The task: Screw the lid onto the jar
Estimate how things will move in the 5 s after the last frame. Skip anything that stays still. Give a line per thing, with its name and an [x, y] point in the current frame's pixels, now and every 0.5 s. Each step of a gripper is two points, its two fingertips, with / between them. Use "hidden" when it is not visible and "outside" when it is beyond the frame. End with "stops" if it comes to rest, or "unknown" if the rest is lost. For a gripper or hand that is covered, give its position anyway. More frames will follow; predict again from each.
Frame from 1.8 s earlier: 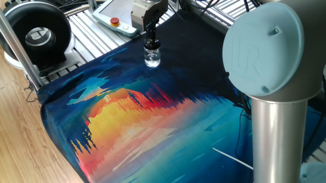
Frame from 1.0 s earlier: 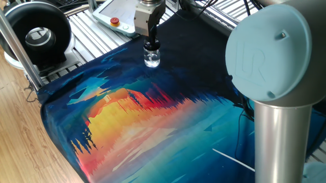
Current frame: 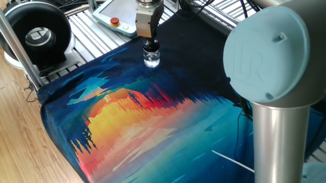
robot gripper: [149, 46]/[152, 40] [149, 44]/[152, 37] stops

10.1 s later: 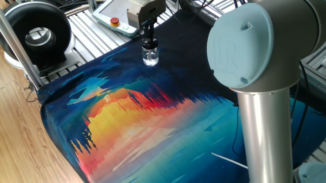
clear glass jar: [150, 55] [146, 57] [144, 58] stops
black dropper lid: [150, 42] [146, 44] [143, 45] [144, 45] [144, 44] [142, 45] stops
robot gripper: [146, 38]/[151, 35] [142, 39]/[148, 37] [140, 40]/[146, 38] [140, 40]/[146, 38] [140, 39]/[146, 37] [137, 40]/[148, 36] [135, 41]/[148, 35] [135, 42]/[144, 34] [134, 44]/[138, 34] [137, 46]/[139, 35] [140, 46]/[141, 37]

